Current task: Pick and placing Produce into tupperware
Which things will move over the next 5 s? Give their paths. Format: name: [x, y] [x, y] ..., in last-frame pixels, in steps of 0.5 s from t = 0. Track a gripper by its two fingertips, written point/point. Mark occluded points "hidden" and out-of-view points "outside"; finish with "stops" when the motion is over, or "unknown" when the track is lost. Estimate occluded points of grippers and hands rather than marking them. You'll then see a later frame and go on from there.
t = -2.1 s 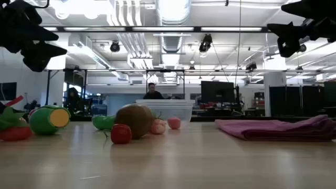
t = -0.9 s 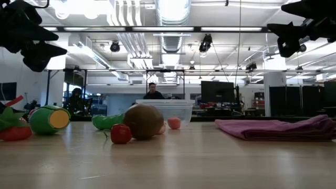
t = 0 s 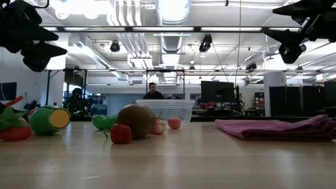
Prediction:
robot's left gripper: [64, 55]/[57, 44] [64, 55]/[57, 44] [73, 11]/outside outside outside outside outside outside [97, 46]/[100, 41] [68, 59]/[73, 57] [48, 83]/[51, 84]
robot's right gripper: [272, 15]/[263, 33] [269, 17]/[262, 34] [269, 17]/[262, 35] [269, 17]/[262, 35] [266, 20]/[261, 37] stops

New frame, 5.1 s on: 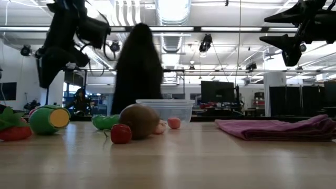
pinkish-red toy fruit: [38, 115] [38, 115] [38, 115] [38, 115] [38, 115] [38, 115] hidden [37, 116] [36, 115] [71, 92] [139, 63]
robot's left gripper: [41, 87]/[43, 89] [48, 80]/[51, 77] [36, 89]/[40, 87] [45, 98]/[44, 98] [42, 98]/[44, 98] [45, 110]/[43, 112] [51, 116]/[49, 121] [45, 123]/[41, 129] [46, 123]/[43, 128] [68, 101]/[66, 104] [151, 61]/[154, 59]

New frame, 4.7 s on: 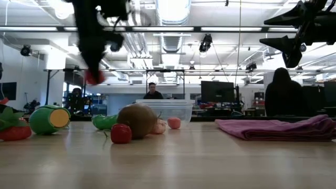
pinkish-red toy fruit: [94, 77] [154, 66] [153, 99] [159, 110] [162, 114] stops
robot's left gripper: [101, 81]/[101, 82] [162, 73]/[166, 72] [150, 101]/[155, 103] [140, 95]/[143, 96] [89, 77]/[74, 69] [68, 92]/[48, 90] [71, 112]/[55, 113] [71, 117]/[55, 118] [68, 123]/[51, 125] [67, 127]/[56, 128] [68, 128]/[59, 129]
robot's right gripper: [264, 25]/[260, 41] [264, 27]/[260, 43] [264, 28]/[260, 43] [263, 31]/[260, 46] [263, 31]/[260, 47] [262, 35]/[260, 49] [262, 35]/[260, 50] stops

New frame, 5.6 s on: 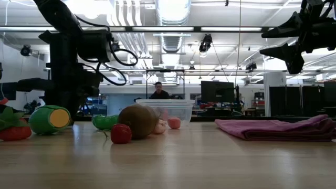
purple toy fruit: [64, 122] [102, 120] [140, 119] [172, 118] [180, 119] [183, 119] stops
green toy vegetable with orange end: [49, 120] [49, 120] [49, 120] [49, 120] [49, 120] [49, 120] [50, 120] [52, 120] [60, 116] [96, 101] [131, 86]
robot's left gripper: [70, 126]/[65, 127] [124, 84]/[122, 85] [160, 86]/[160, 87] [155, 93]/[155, 96] [109, 82]/[95, 79] [71, 88]/[45, 86] [65, 99]/[36, 95] [67, 113]/[38, 114] [62, 132]/[32, 136] [64, 124]/[40, 128] [135, 67]/[129, 71]

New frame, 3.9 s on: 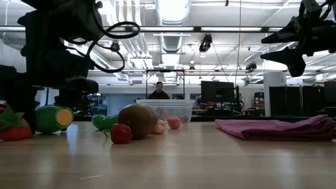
pinkish-red toy fruit: [162, 114] [162, 114] [162, 114] [162, 114] hidden [171, 114] [174, 114] stops
green toy vegetable with orange end: [53, 119] [88, 104] [124, 89] [154, 84] [161, 115] [163, 115] stops
red plush tomato with green leaves: [13, 126] [13, 126] [13, 126] [13, 126] [13, 126] [13, 126] [13, 126] [13, 126] [15, 125] [25, 119] [35, 113]
robot's left gripper: [62, 132]/[32, 136] [61, 130]/[37, 133] [121, 72]/[112, 76] [162, 89]/[161, 93] [149, 91]/[147, 96] [97, 68]/[94, 55] [27, 84]/[40, 70] outside/[15, 108] outside/[21, 134] outside/[12, 140] [12, 134]/[24, 134]

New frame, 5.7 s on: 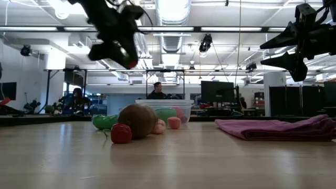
red plush tomato with green leaves: [129, 59] [154, 86] hidden hidden hidden hidden hidden hidden hidden hidden hidden
green toy pea pod: [109, 122] [109, 122] [109, 122] [109, 122] [109, 122] [108, 122] [110, 115] [134, 89] [155, 85] [159, 108] [159, 110]
robot's left gripper: [131, 69]/[137, 64] [153, 89]/[158, 87] [146, 93]/[154, 91] [124, 84]/[109, 85] [118, 98]/[106, 99] [113, 122]/[99, 126] [111, 124]/[105, 126] [139, 80]/[137, 81] [155, 86]/[156, 88] [155, 104]/[159, 107] [160, 60]/[168, 58]
robot's right gripper: [260, 49]/[261, 62] [260, 51]/[261, 65] [260, 52]/[261, 66] [259, 57]/[261, 69] [259, 60]/[261, 73] [259, 61]/[261, 73] [259, 61]/[261, 73] [259, 61]/[261, 73] [258, 61]/[261, 74] [258, 63]/[261, 75] [257, 68]/[261, 79]

